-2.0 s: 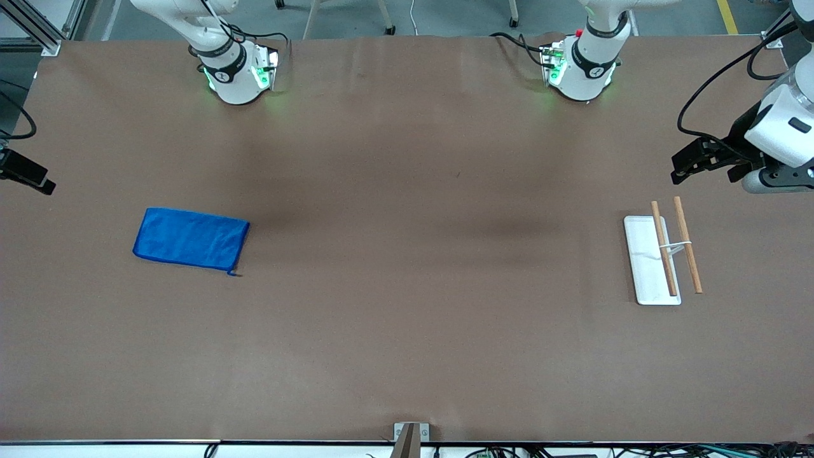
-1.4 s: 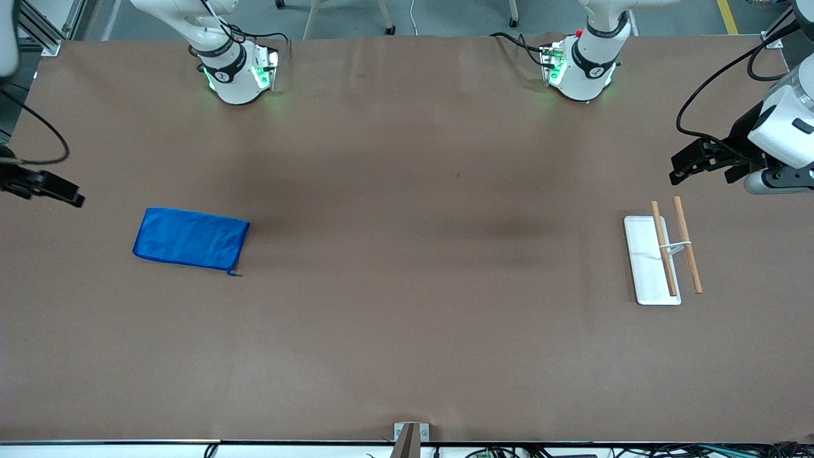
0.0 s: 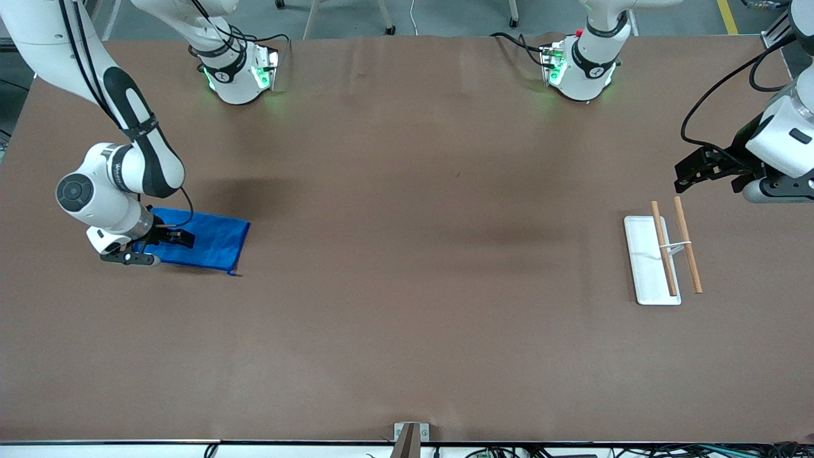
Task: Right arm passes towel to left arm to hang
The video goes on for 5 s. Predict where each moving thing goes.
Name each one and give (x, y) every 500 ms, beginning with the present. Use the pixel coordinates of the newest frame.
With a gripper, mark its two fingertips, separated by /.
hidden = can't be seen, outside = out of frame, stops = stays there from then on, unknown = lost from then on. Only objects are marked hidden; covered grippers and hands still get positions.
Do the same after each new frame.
blue towel: (191, 239) (194, 239) (195, 240) (195, 239) (196, 237) (245, 223) (337, 208) (405, 184) (437, 159) (444, 151) (447, 146)
robot's left gripper: (679, 189)/(731, 188) (688, 179)/(742, 179) (687, 177)/(742, 176) (691, 175)/(746, 175) (693, 175)/(748, 176) (687, 174)/(742, 177) (627, 160)/(675, 172) (536, 147)/(573, 167) (494, 149)/(519, 172) (483, 149)/(494, 169) (474, 150)/(478, 168)
robot's right gripper: (156, 241)/(187, 244) (162, 241)/(190, 243) (169, 243)/(185, 245) (173, 238)/(178, 238) (163, 233)/(167, 234) (227, 224)/(231, 225) (328, 207)/(331, 207) (398, 179)/(400, 179) (430, 153)/(431, 152) (438, 146)/(439, 145) (440, 142)/(441, 141)

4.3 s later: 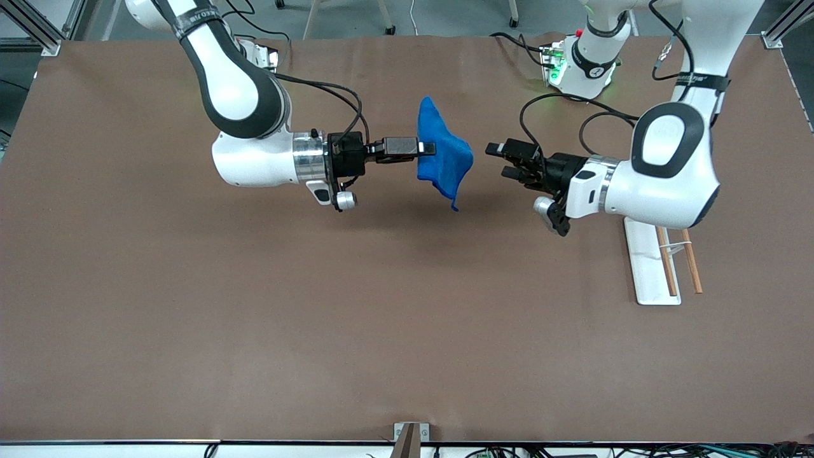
blue towel: (443, 153) (446, 148) (449, 140) (452, 139) stops
robot's left gripper: (487, 148)/(501, 169) (476, 151)/(482, 169) (469, 150)/(470, 166) (469, 150)/(466, 167) (473, 154)/(469, 167) (472, 157)/(469, 166) (471, 162)/(468, 170) (477, 154)/(473, 162) (478, 153)/(472, 162) (474, 151)/(468, 160) (470, 147)/(467, 152)
robot's right gripper: (436, 148)/(437, 147) (440, 143)/(441, 142) (448, 136)/(449, 135) (453, 136)/(453, 135) stops

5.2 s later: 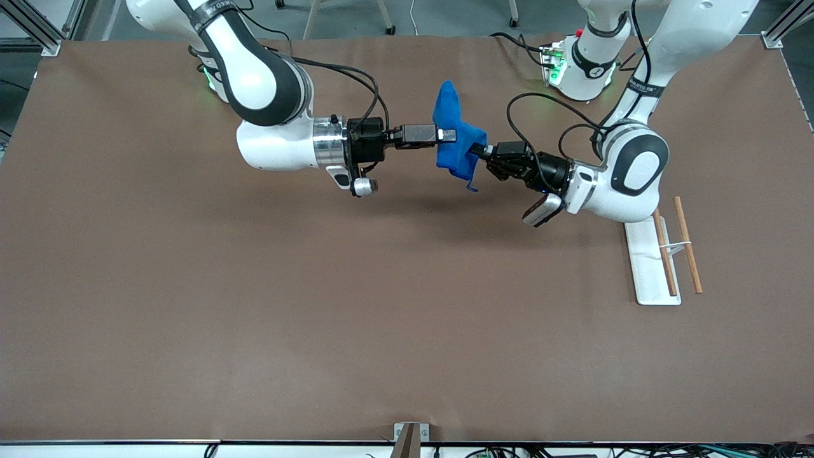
blue towel: (458, 137) (462, 139) (491, 168) (528, 183) (598, 178) (648, 180) (646, 197) (653, 216) (661, 234) (665, 242) (668, 241)
robot's left gripper: (470, 147)/(470, 148) (476, 149)/(476, 149) (498, 153)/(498, 154) (548, 156)/(548, 157) (619, 155)/(619, 156) (670, 157)/(671, 157) (683, 178)/(684, 178) (694, 203)/(695, 202) (699, 217)/(700, 216) (697, 219)/(698, 219) (710, 216)/(710, 215)
robot's right gripper: (456, 135)/(457, 134) (457, 135)/(457, 134) (438, 155)/(441, 152) (357, 212)/(368, 206) (240, 245)/(262, 239) (129, 226)/(164, 227) (67, 190)/(110, 198) (24, 169)/(71, 178) outside/(49, 170) stops

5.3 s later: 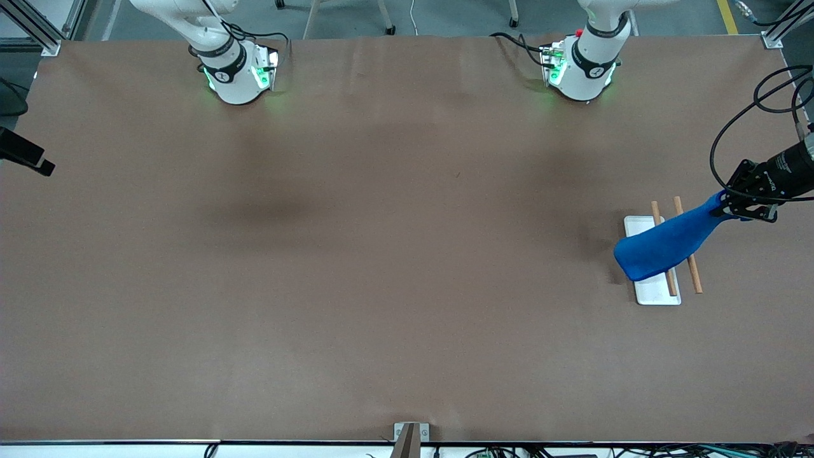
blue towel: (669, 240) (686, 226) (693, 224) (691, 224) (685, 225) (676, 227) (668, 229) (661, 230) stops
robot's left gripper: (713, 214)/(713, 213) (737, 207)/(737, 206) (748, 204)/(748, 203) (744, 207)/(744, 206) (740, 214)/(740, 209) (769, 230)/(771, 205) (745, 234)/(772, 213) (691, 226)/(733, 219) (712, 172)/(768, 174) (718, 144)/(777, 148) (706, 141)/(765, 148)

